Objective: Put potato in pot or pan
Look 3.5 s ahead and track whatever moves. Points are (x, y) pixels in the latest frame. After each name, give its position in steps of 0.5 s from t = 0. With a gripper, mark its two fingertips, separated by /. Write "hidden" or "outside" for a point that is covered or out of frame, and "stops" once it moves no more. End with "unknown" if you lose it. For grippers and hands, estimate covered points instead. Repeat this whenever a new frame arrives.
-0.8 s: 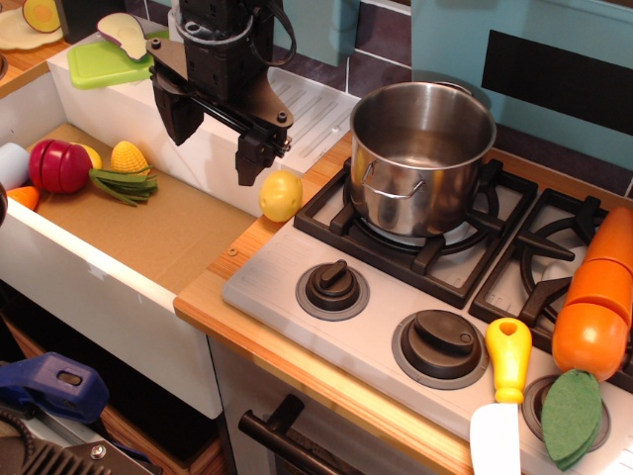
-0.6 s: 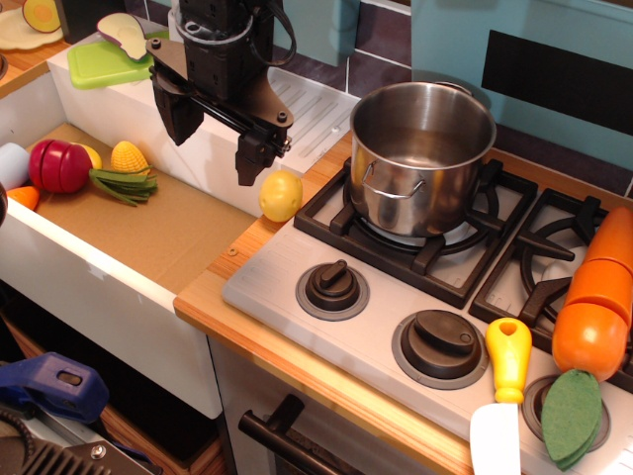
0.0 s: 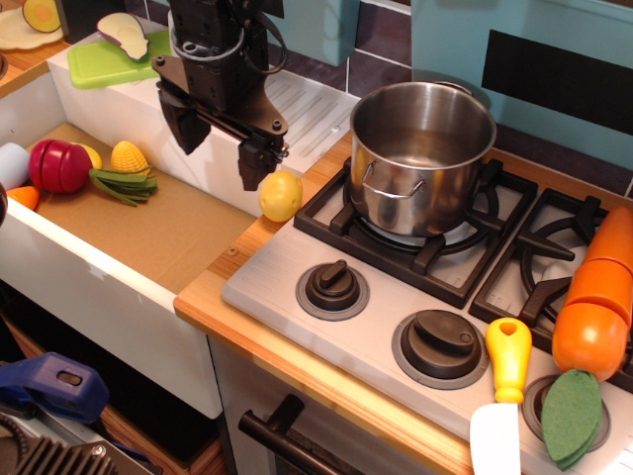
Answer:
yellow toy potato: (281, 195) (281, 195) (281, 195) (278, 194) (271, 195) (242, 146) (296, 75) (361, 39)
black robot gripper: (188, 154)/(249, 190) (215, 158)/(271, 186) (233, 170)/(288, 194) (242, 185)/(296, 204) (245, 197)/(293, 214) (219, 152)/(264, 170) (268, 82)/(321, 106) (327, 49)/(387, 71)

